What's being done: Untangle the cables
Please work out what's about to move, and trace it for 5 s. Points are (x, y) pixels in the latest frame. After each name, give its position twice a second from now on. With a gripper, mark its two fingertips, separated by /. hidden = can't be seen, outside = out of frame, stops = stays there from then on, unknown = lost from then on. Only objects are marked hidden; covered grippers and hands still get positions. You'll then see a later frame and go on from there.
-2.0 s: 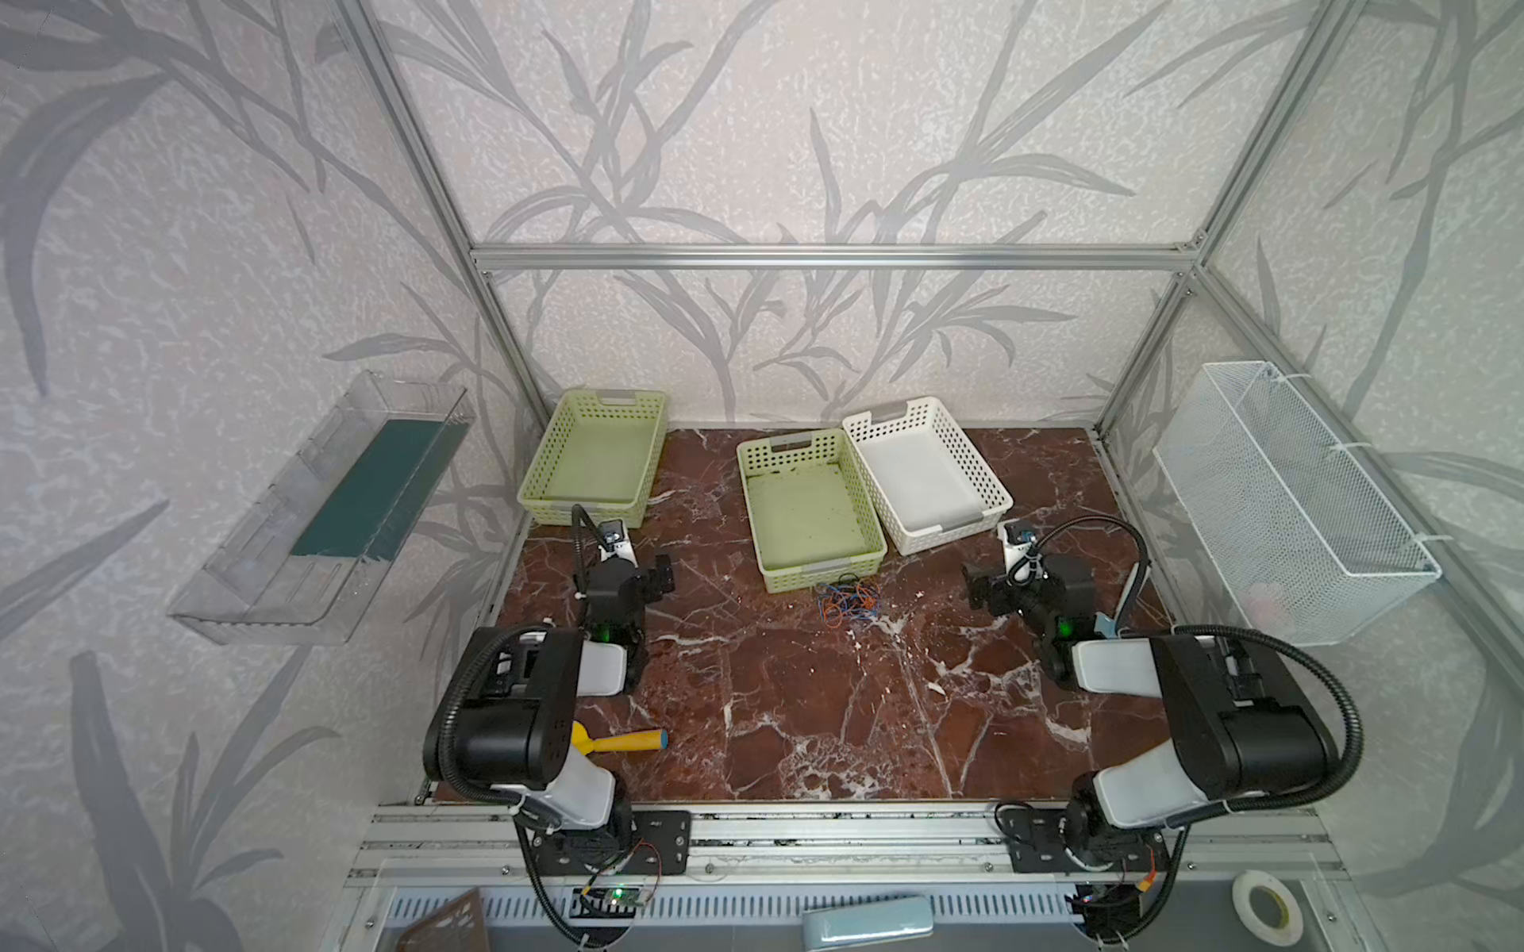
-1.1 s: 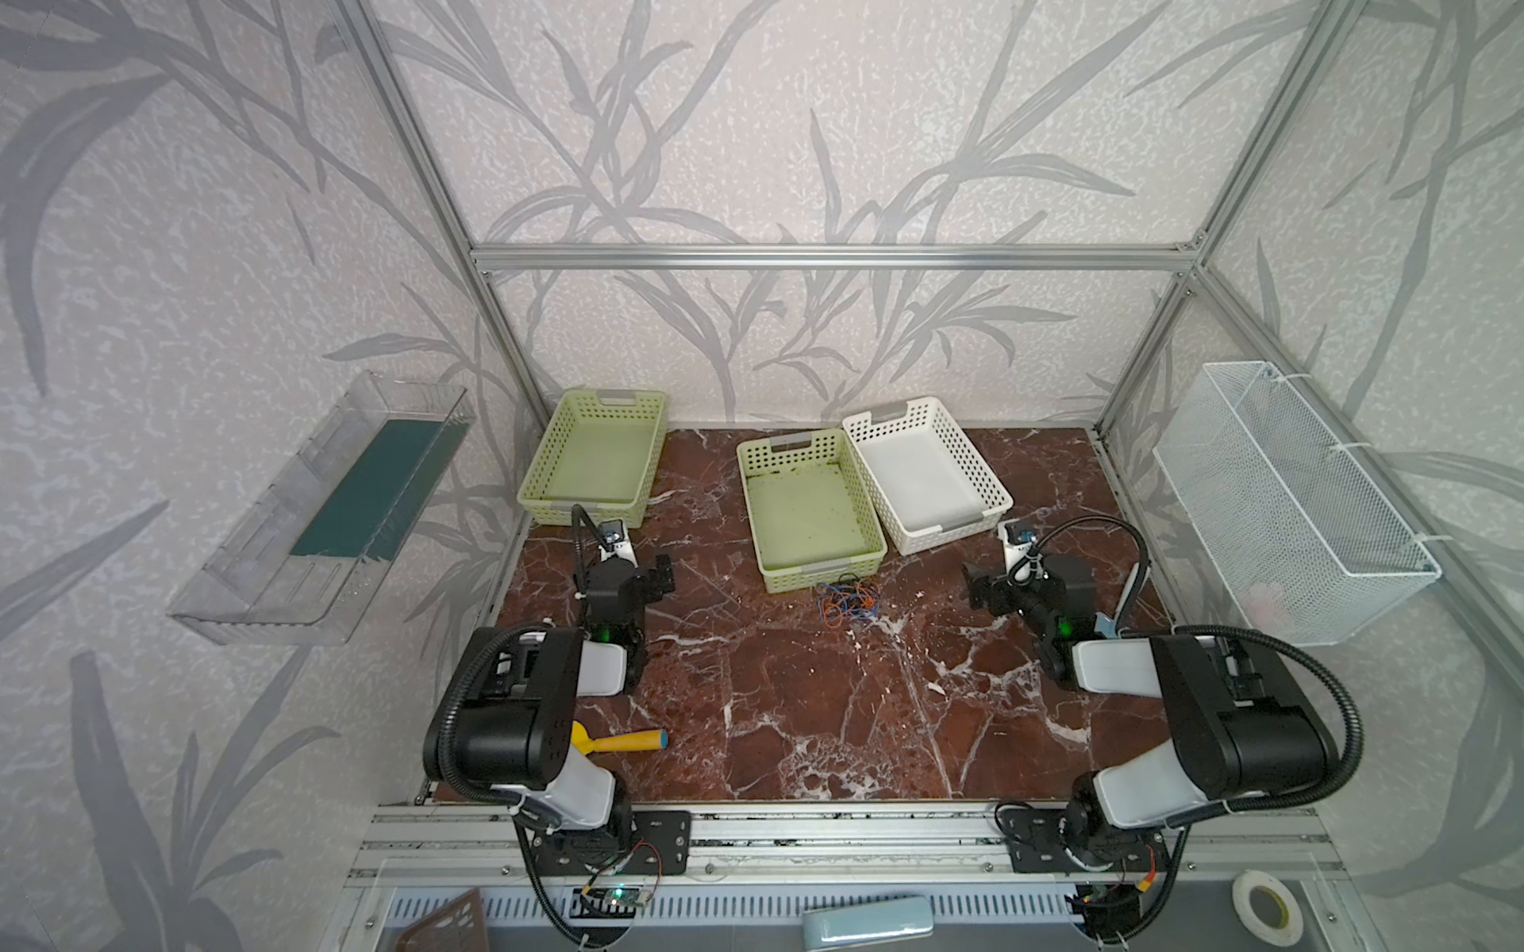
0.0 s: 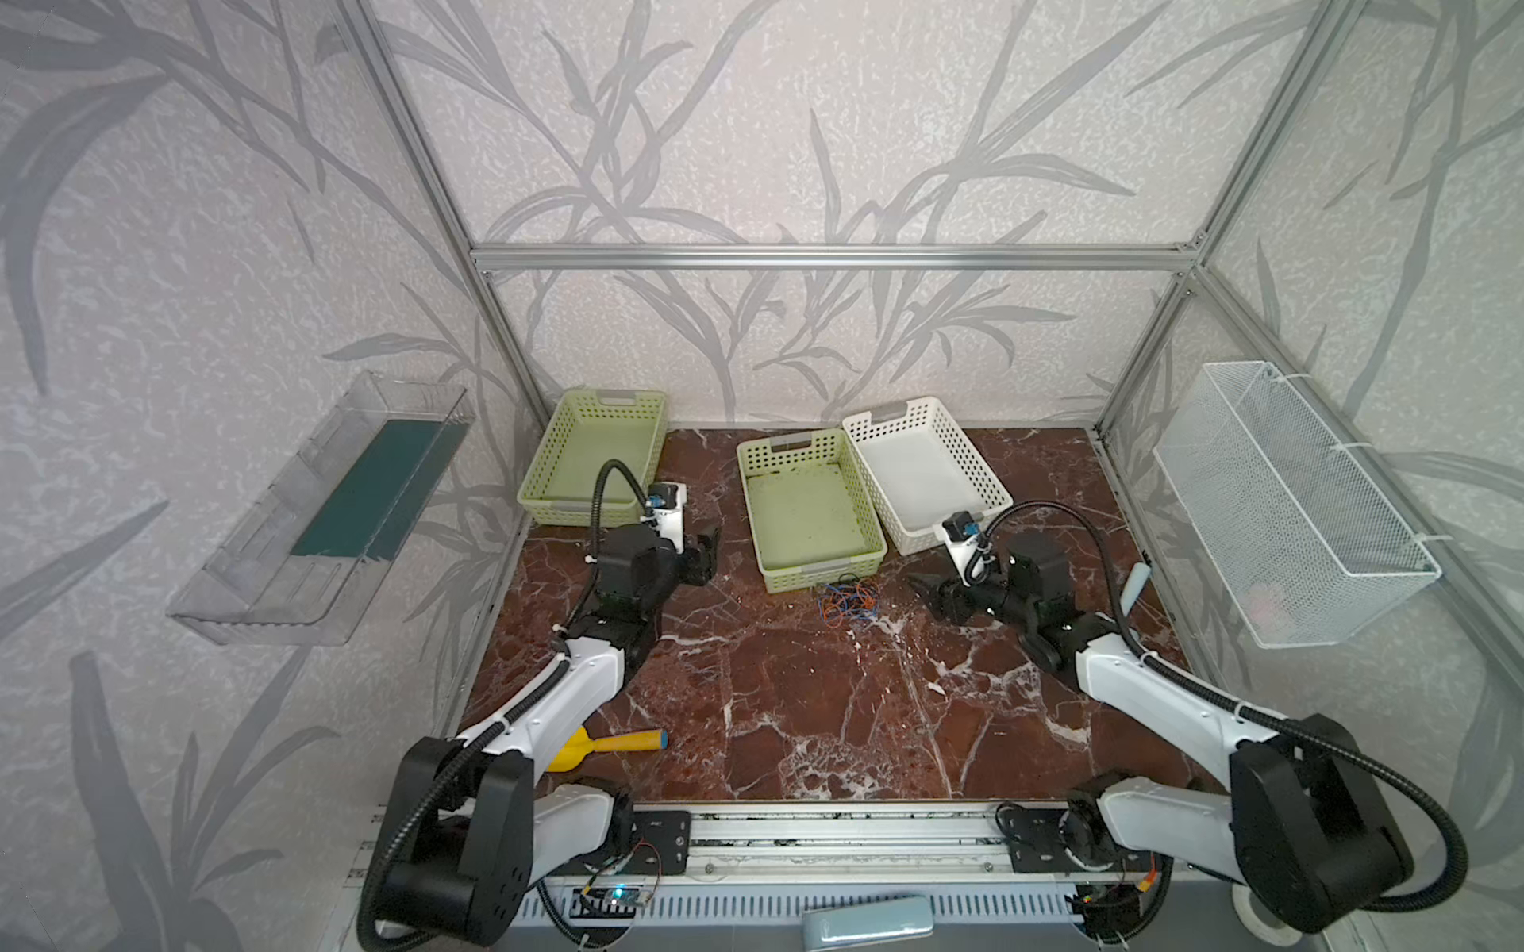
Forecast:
robot's left gripper: (685, 521)/(719, 527) (762, 567)/(779, 573) (804, 594)/(816, 602) (818, 597)/(827, 603) (824, 603)/(830, 607) (820, 600)/(820, 600) (799, 598)/(799, 598) (805, 579)/(822, 589) (850, 564)/(872, 583) (853, 559)/(864, 566) (873, 554)/(877, 557)
robot's right gripper: (906, 578)/(936, 554) (859, 621)/(876, 606) (864, 601)/(874, 595) (851, 574)/(865, 569) (855, 592)/(870, 588) (865, 588)/(867, 587) (892, 561)/(894, 561) (886, 556)/(888, 555) (876, 566)/(878, 565) stops

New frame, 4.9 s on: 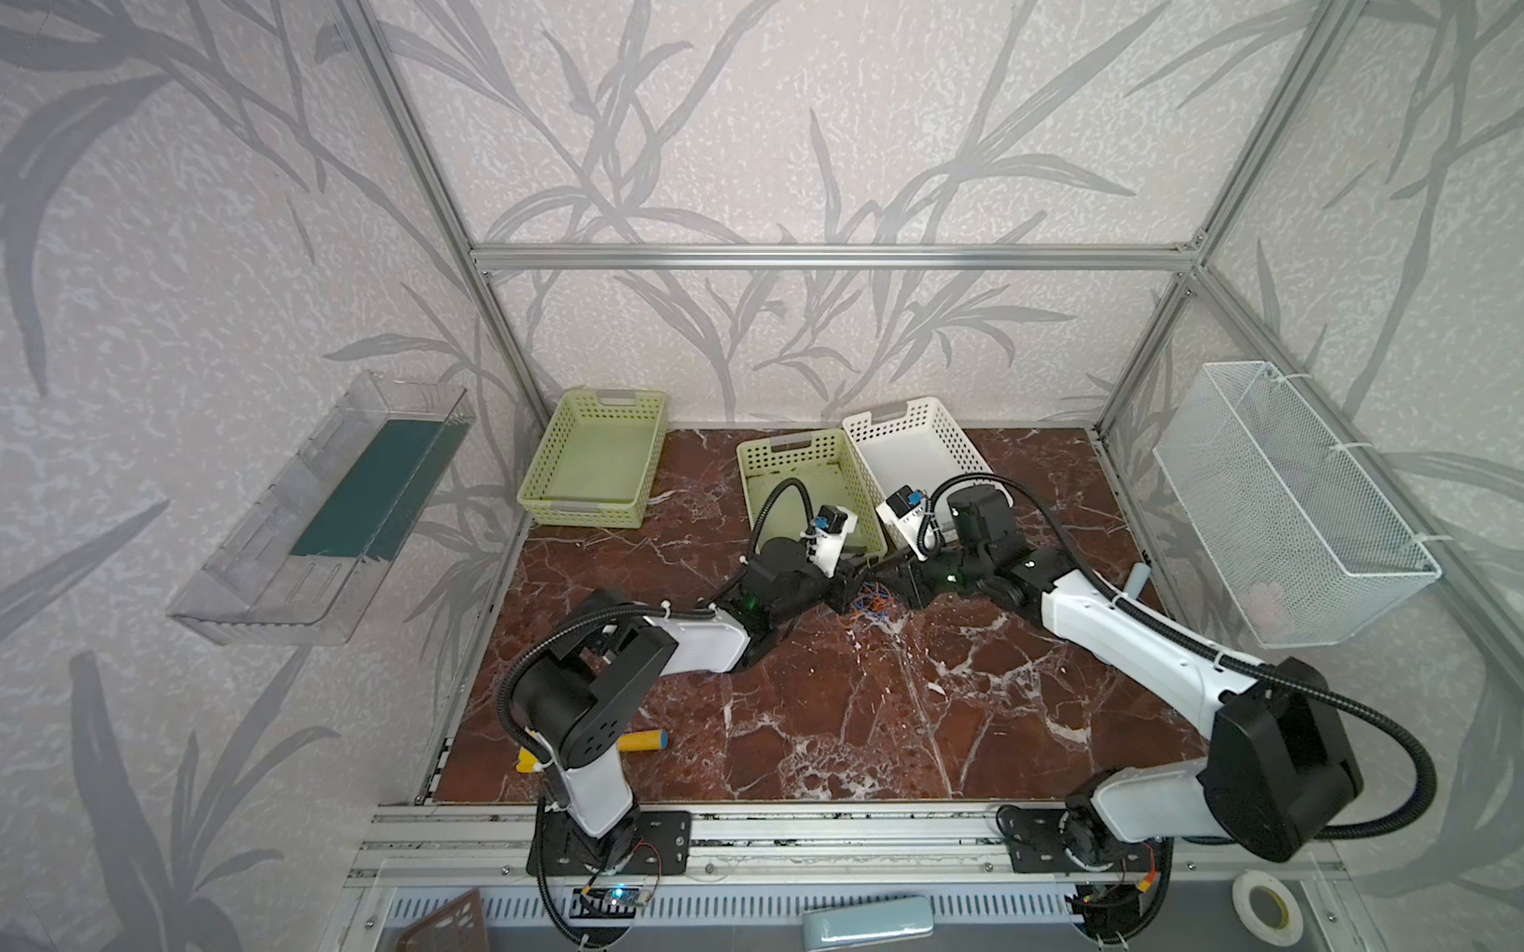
orange cable: (869, 590) (872, 585) (874, 583) (874, 583) (869, 581) (879, 579) (890, 578) stops
blue cable: (869, 602) (874, 602) (876, 602) (867, 600) (864, 595) (882, 592) (899, 589) (917, 585) stops
black cable: (867, 588) (872, 588) (874, 590) (867, 593) (864, 593) (880, 589) (895, 586) (910, 583) stops
robot's left gripper: (866, 552)/(877, 560) (878, 556)/(878, 556) (886, 550)/(886, 550) (893, 544)/(894, 544) (875, 527)/(875, 528) (833, 534)/(833, 534) (821, 560)/(825, 563) (836, 542)/(857, 562) (894, 567)/(913, 589) (907, 555)/(916, 564) (901, 561)/(901, 561)
robot's right gripper: (869, 575)/(870, 574) (879, 573)/(896, 561) (878, 579)/(900, 569) (876, 603)/(883, 601) (879, 599)/(882, 598) (899, 583)/(902, 582) (917, 589)/(920, 588) (929, 588)/(933, 588) (921, 581)/(924, 580) (918, 579)/(921, 578) (910, 573)/(913, 572)

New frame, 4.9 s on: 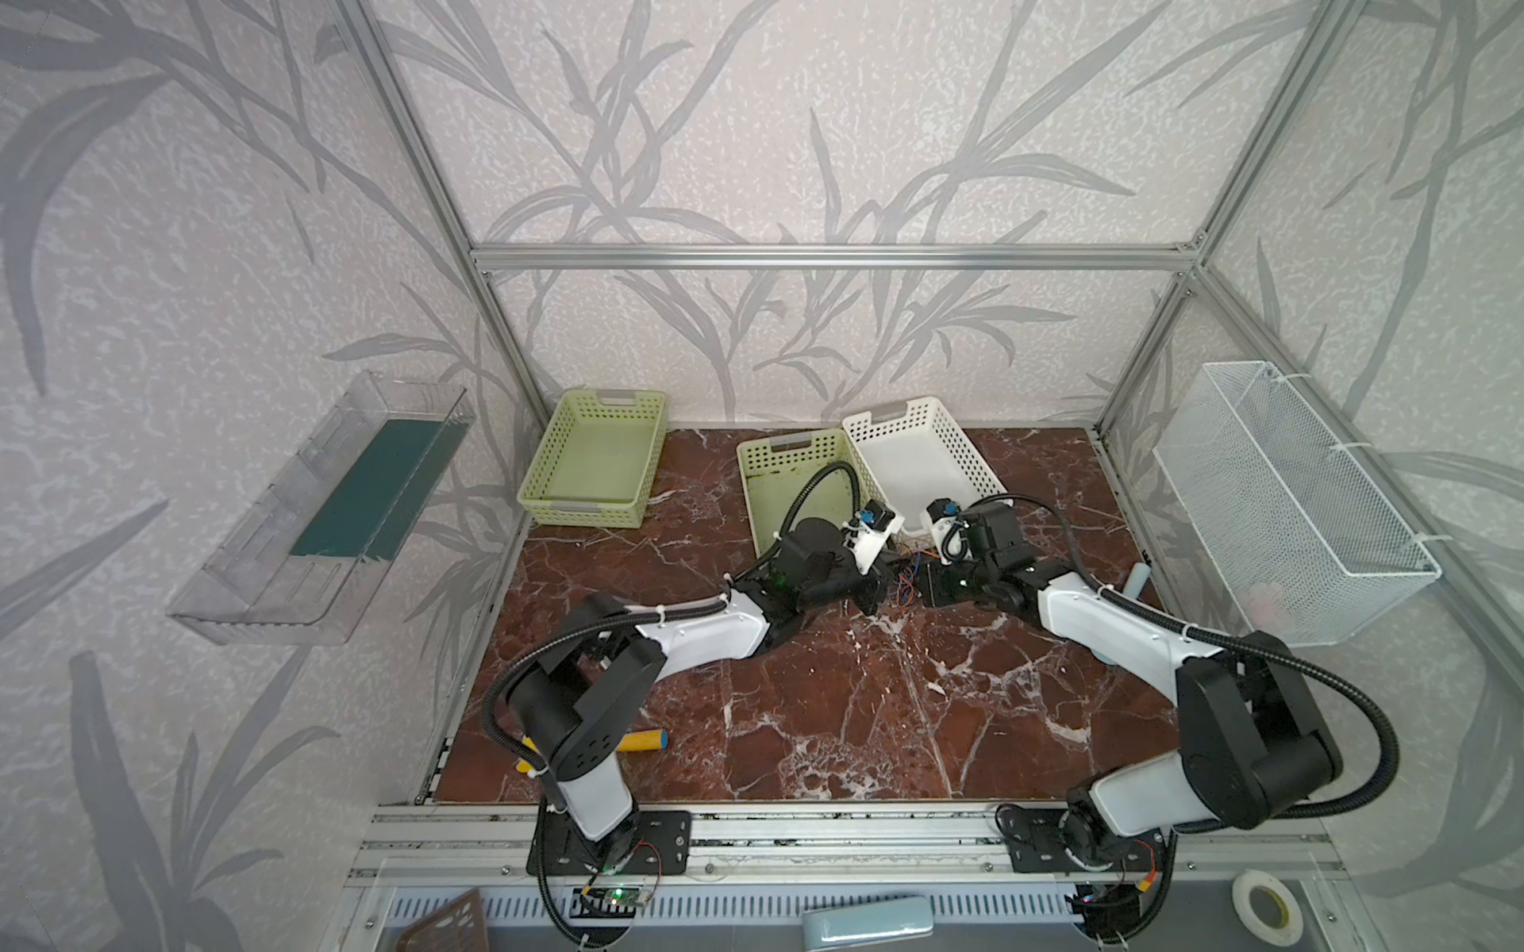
orange cable: (905, 574) (883, 571) (879, 593) (876, 585) (881, 578) (886, 564) stops
blue cable: (917, 583) (898, 574) (888, 612) (874, 595) (874, 597) (891, 583) (891, 574) stops
black cable: (910, 581) (891, 576) (883, 607) (872, 597) (874, 595) stops
robot's left gripper: (908, 559)/(908, 559) (870, 555)/(870, 555) (880, 552)/(880, 552) (885, 553)/(885, 553) (895, 540)/(896, 540) (898, 507)/(898, 507) (887, 502)/(887, 502) (888, 509)/(888, 509) stops
robot's right gripper: (914, 579)/(917, 579) (896, 561)/(899, 561) (901, 598)/(922, 594) (912, 608)/(937, 604) (884, 598)/(908, 594) (892, 605)/(898, 604) (906, 592)/(926, 590) (915, 602)/(929, 599) (902, 602)/(920, 596) (895, 596)/(911, 592) (891, 601)/(902, 597)

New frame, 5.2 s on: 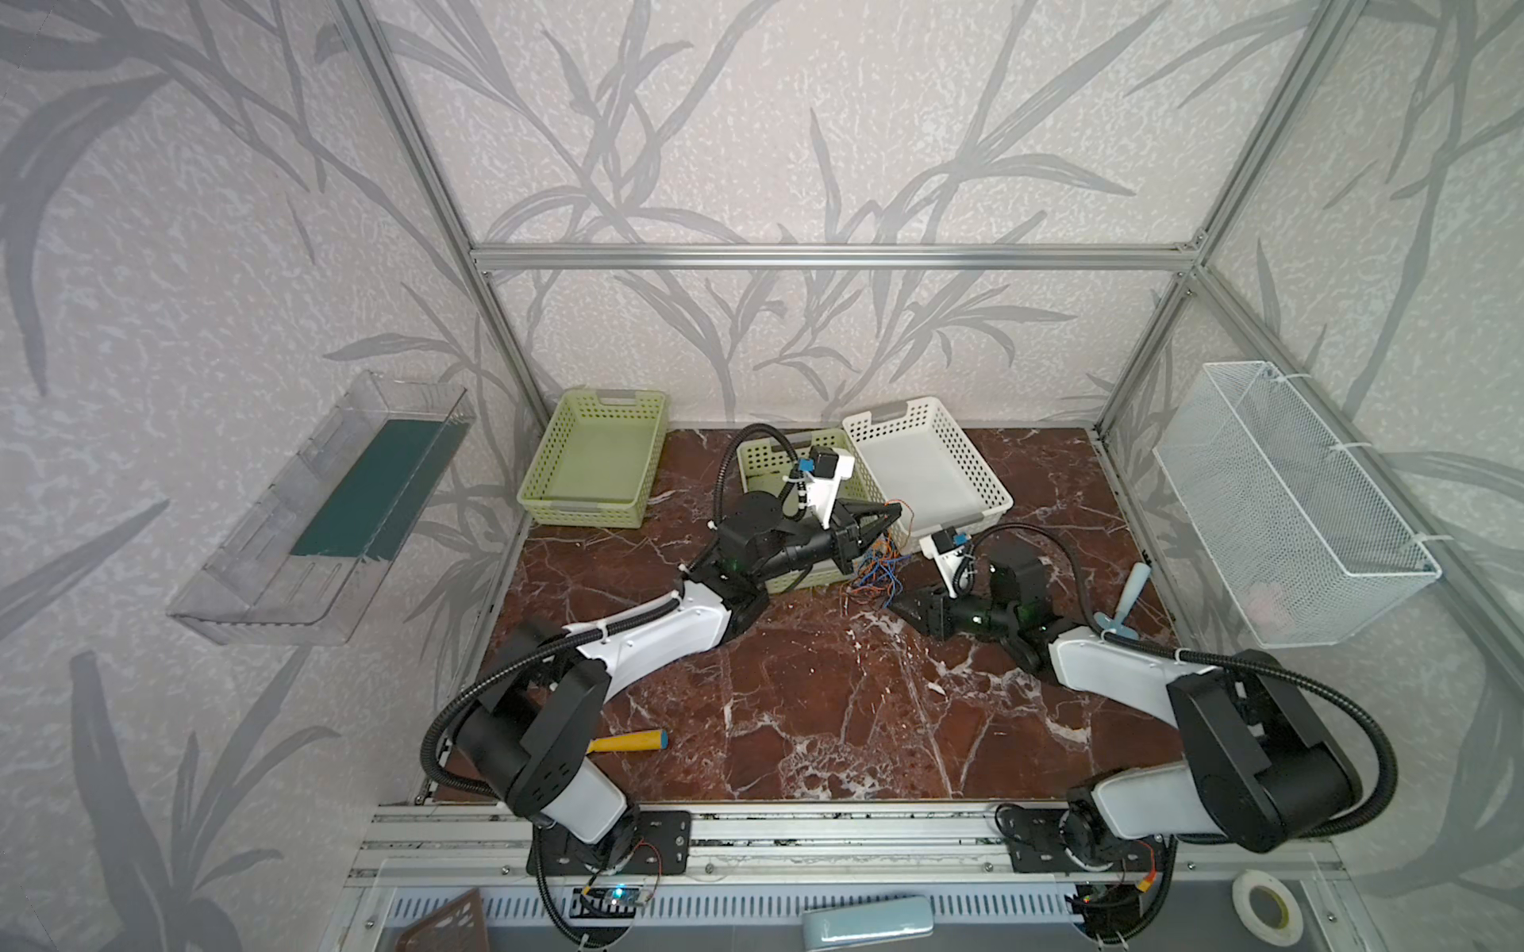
orange cable: (879, 564) (878, 567) (874, 573) (872, 581) (873, 582) (873, 575) (860, 558) (856, 562) (843, 575) stops
blue cable: (881, 576) (882, 579) (887, 583) (899, 584) (926, 575) (932, 567) (929, 558) (951, 563) (965, 579) (960, 582) (950, 574)
black cable: (874, 583) (874, 584) (877, 589) (882, 592) (890, 587) (893, 579) (885, 563) (902, 570) (916, 586) stops
robot's left gripper: (900, 512)/(900, 512) (899, 514)/(899, 514) (863, 523)/(863, 523) (812, 540)/(812, 540) (813, 571)/(813, 571) (805, 568)/(805, 568) (774, 544)/(774, 544) (733, 550)/(733, 550) (702, 571)/(703, 571) (679, 569)/(680, 569) (716, 554)/(716, 554)
robot's right gripper: (887, 602)/(899, 596) (896, 595)/(897, 594) (918, 598)/(919, 597) (954, 584)/(955, 584) (1009, 562)/(1012, 562) (1020, 551)/(1022, 551) (1026, 550)/(1028, 550) (1055, 553)/(1058, 554) (1062, 563)/(1064, 564) (1073, 576)/(1075, 576) (1029, 552)/(1064, 554)

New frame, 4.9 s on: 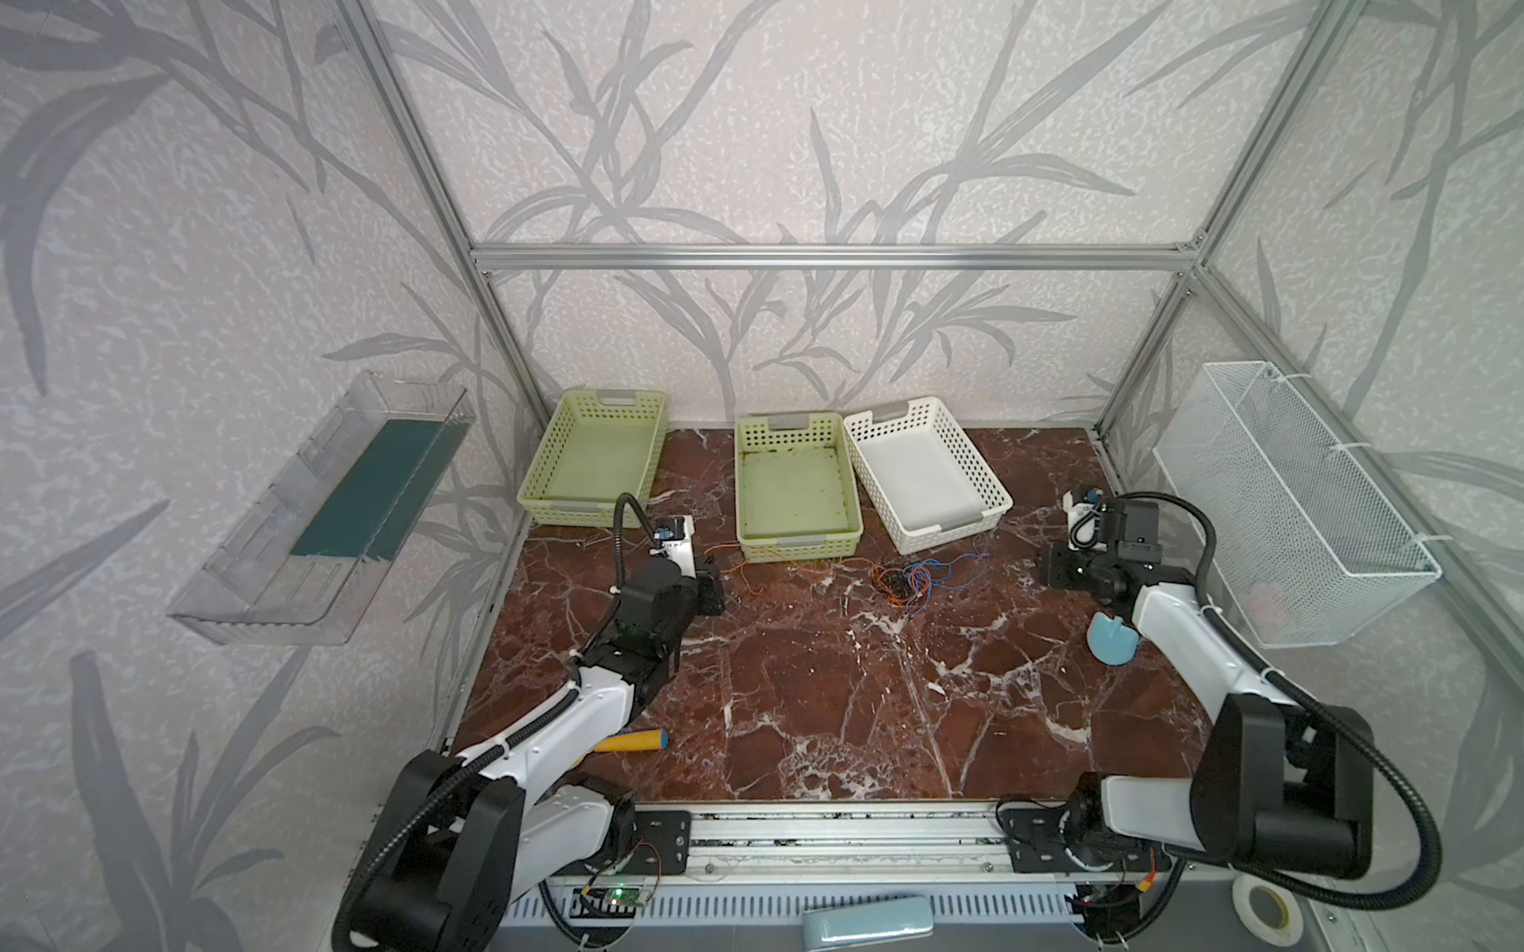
orange cable: (838, 576) (842, 572) (841, 564) (825, 537) (797, 506) (777, 480) (765, 453) (771, 486) (799, 552) (815, 563) (853, 567)
blue cable: (950, 574) (948, 578) (948, 586) (948, 588) (948, 588) (948, 588) (944, 591) (946, 603) (962, 619) (954, 611) (952, 607)
black cable: (907, 583) (909, 583) (915, 587) (919, 590) (919, 590) (919, 590) (915, 592) (914, 598) (933, 602) stops
robot's left gripper: (712, 556)/(712, 556) (737, 544)/(737, 544) (751, 528)/(752, 528) (722, 482)/(722, 482) (674, 417)/(674, 417) (636, 374)/(636, 374) (639, 317)/(639, 317) (651, 339)/(651, 339) (663, 491)/(663, 491) (653, 511)/(681, 507) (728, 508)/(758, 517)
robot's right gripper: (1037, 557)/(1069, 560) (910, 572)/(947, 557) (892, 595)/(920, 588) (900, 592)/(905, 591) (899, 593)/(903, 592) (899, 593)/(903, 592) (897, 594)/(901, 593) (897, 603)/(900, 602) (922, 594)/(926, 593) (924, 585)/(928, 584) (925, 578)/(929, 576)

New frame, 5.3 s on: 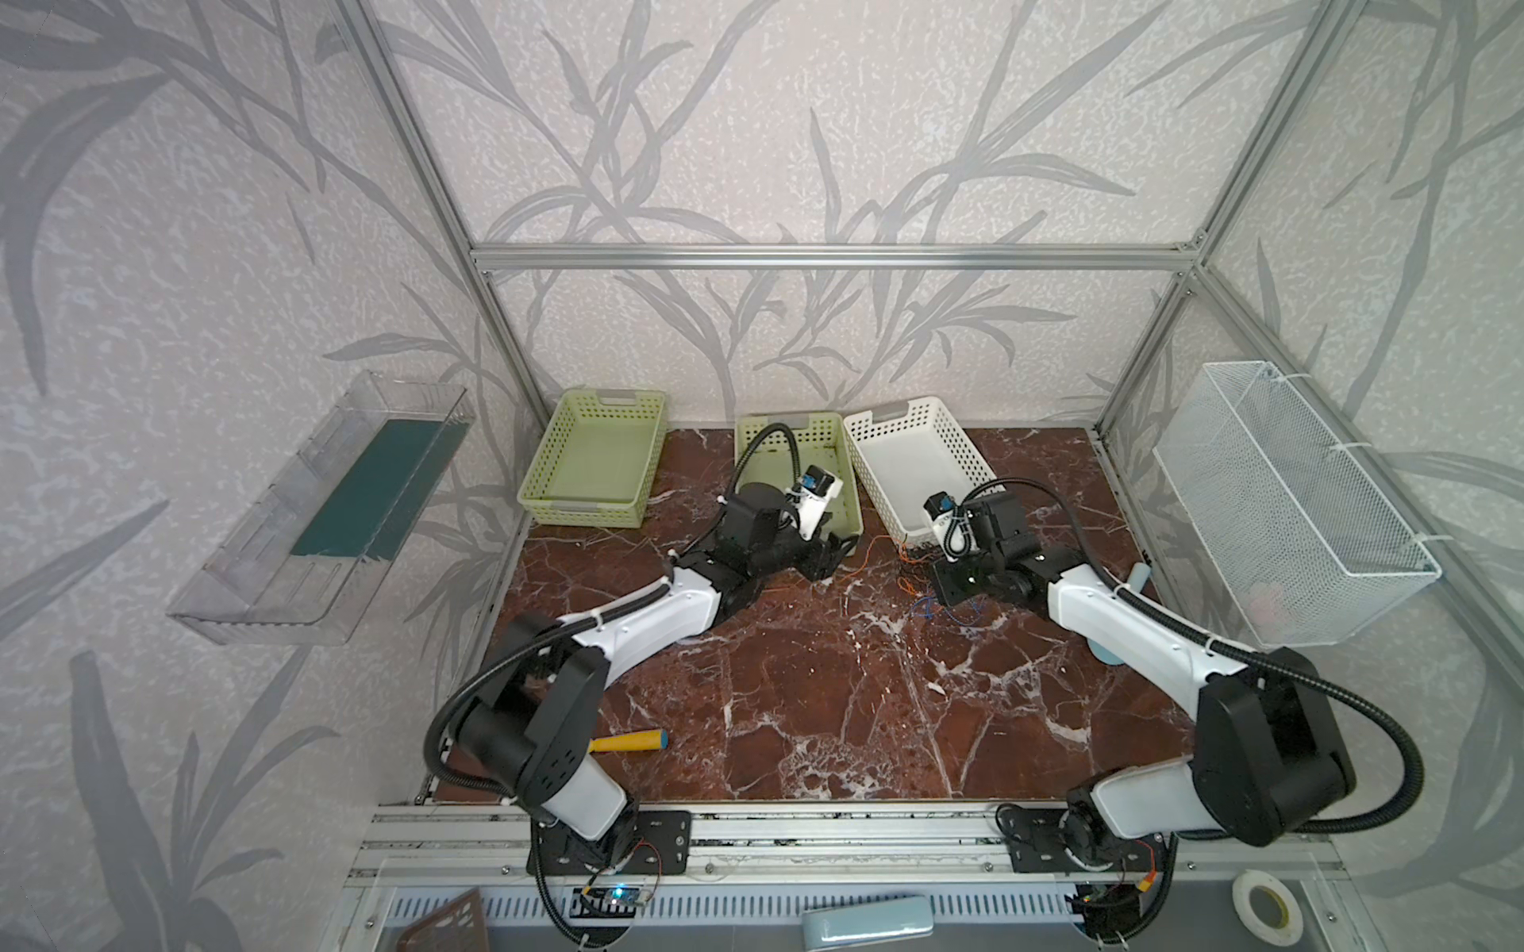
orange cable: (874, 569) (893, 562) (891, 559) (886, 521) (879, 421) (855, 328) (824, 333) (789, 476) (789, 501) stops
black cable: (931, 593) (931, 593) (931, 593) (929, 597) (924, 600) (922, 602) (917, 605) (916, 605) (912, 607) stops
robot's left gripper: (829, 517)/(855, 538) (873, 525)/(893, 544) (891, 525)/(891, 525) (875, 472)/(875, 472) (867, 358)/(867, 358) (855, 251)/(855, 251) (824, 258)/(825, 258) (813, 377)/(813, 377) (769, 446)/(787, 451) (757, 428)/(802, 443) (881, 528)/(907, 562)
robot's right gripper: (928, 573)/(931, 572) (931, 578)/(934, 576) (934, 581)/(937, 580) (928, 595)/(932, 594) (925, 597)/(929, 596) (921, 603)/(925, 602) (918, 608)/(921, 607) (916, 611)/(920, 610) (895, 609)/(908, 604) (903, 598)/(935, 583) (954, 596)/(984, 592)

